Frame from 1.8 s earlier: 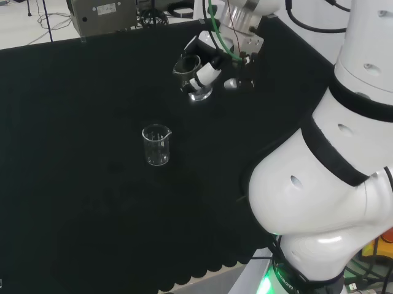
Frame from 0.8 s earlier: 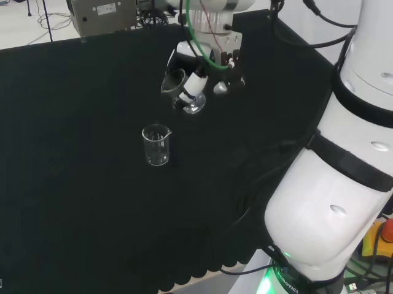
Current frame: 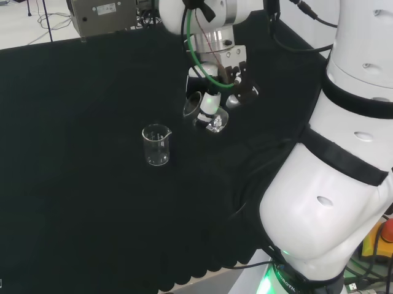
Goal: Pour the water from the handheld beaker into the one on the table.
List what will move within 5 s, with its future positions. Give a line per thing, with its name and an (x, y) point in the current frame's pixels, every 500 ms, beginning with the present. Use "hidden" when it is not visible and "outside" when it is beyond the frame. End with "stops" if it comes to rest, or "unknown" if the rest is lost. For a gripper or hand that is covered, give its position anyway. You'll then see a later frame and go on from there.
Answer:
clear glass beaker: (206, 113) (198, 117) (192, 118) (189, 117) (187, 116) (183, 116) (179, 117) stops
robot's hand: (194, 118) (187, 124) (180, 125) (178, 124) (176, 123) (173, 124) (169, 126) stops

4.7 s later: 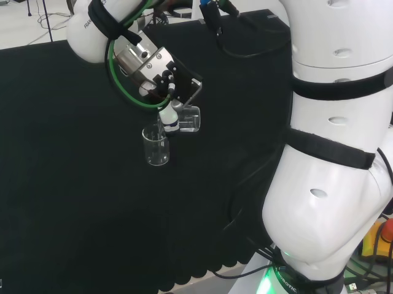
clear glass beaker: (179, 118) (176, 119) (173, 118) (173, 118) (173, 118) (172, 119) (171, 119) stops
robot's hand: (171, 128) (169, 128) (165, 127) (168, 126) (168, 126) (166, 128) (165, 129) stops

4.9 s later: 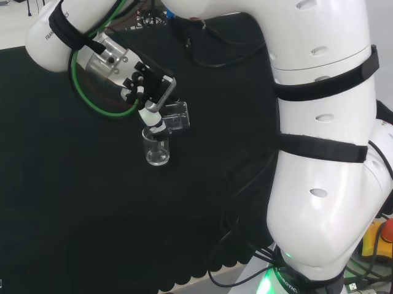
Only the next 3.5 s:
clear glass beaker: (168, 119) (169, 118) (169, 117) (170, 116) (171, 114) (172, 113) (168, 112) (167, 105)
robot's hand: (163, 127) (163, 125) (162, 125) (163, 124) (164, 123) (163, 122) (159, 121) (155, 114)

